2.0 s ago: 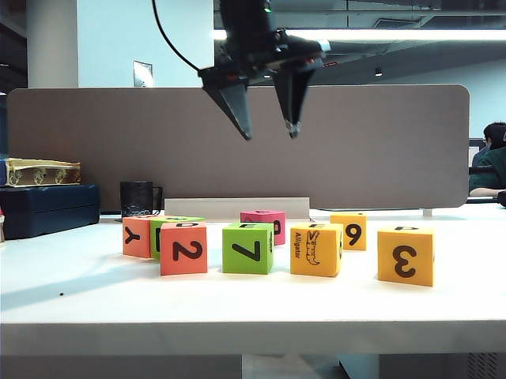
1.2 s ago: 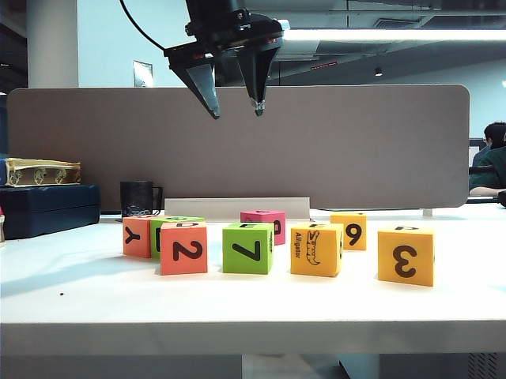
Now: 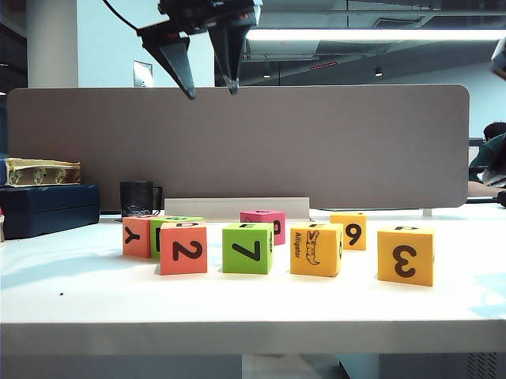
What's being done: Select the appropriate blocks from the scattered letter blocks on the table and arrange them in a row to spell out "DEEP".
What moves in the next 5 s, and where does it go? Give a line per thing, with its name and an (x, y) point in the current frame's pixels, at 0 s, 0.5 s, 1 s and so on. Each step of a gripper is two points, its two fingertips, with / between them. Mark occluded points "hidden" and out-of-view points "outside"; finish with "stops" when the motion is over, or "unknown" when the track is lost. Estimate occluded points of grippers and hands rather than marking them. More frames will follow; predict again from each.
yellow block with alligator picture: (316, 249) (316, 249) (316, 249) (316, 249) (306, 248) (301, 248) (286, 248) stops
yellow block with number 3: (406, 256) (406, 256) (406, 256) (394, 253) (353, 252) (348, 250) (335, 250) stops
robot's left gripper: (192, 101)/(230, 97) (196, 76)/(222, 67) (194, 3)/outside outside outside outside outside (147, 24)/(153, 23) (124, 120)/(130, 119) (122, 199)/(128, 199) (146, 231)/(149, 230)
robot's right gripper: (481, 188)/(484, 190) (455, 216)/(458, 217) (444, 242)/(447, 243) (433, 250)/(436, 251) (377, 247)/(380, 249) (370, 247)/(372, 248) (356, 240)/(358, 241) (363, 222)/(366, 223) (349, 175)/(351, 176) (339, 153)/(341, 155) (339, 154)/(341, 156)

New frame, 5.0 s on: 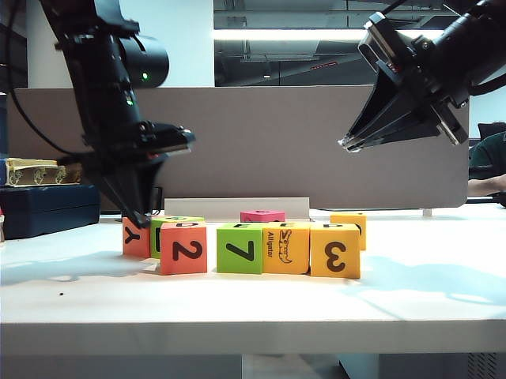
red block with number 2: (183, 248) (184, 247) (195, 246) stops
robot's left gripper: (144, 230)/(148, 230) (158, 260)/(160, 260) (173, 255)/(175, 254) (151, 250)/(153, 250) (151, 174)/(153, 173) (180, 85)/(182, 84) (181, 75)/(183, 74) (186, 73)/(188, 72) (197, 68)/(199, 67) (203, 65)/(205, 64) (204, 64)/(205, 63)
robot's right gripper: (339, 154)/(341, 156) (339, 154)/(341, 156) (339, 154)/(341, 156) (339, 154)/(341, 156) (337, 140)/(339, 142) (340, 94)/(342, 96) (342, 91)/(344, 93) stops

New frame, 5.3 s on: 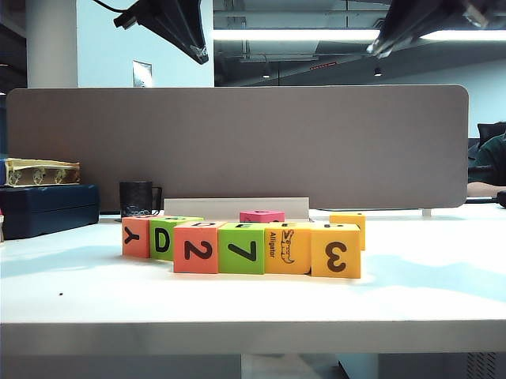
robot's left gripper: (204, 64)/(205, 63) (204, 64)/(205, 63) (204, 64)/(205, 63) (203, 64)/(205, 63) (203, 65)/(205, 64) (203, 65)/(205, 64) (203, 65)/(205, 64) (203, 65)/(205, 64) (203, 65)/(205, 64) (201, 65)/(203, 64) outside
robot's right gripper: (372, 56)/(375, 58) (424, 26)/(426, 27) outside outside outside outside outside outside outside stops

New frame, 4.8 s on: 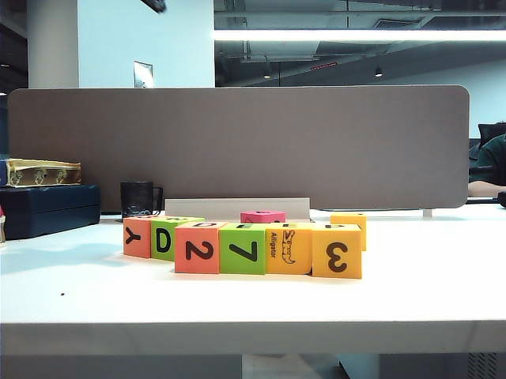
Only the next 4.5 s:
robot's left gripper: (160, 12)/(161, 12) (36, 2)/(38, 2) outside outside outside outside outside outside stops

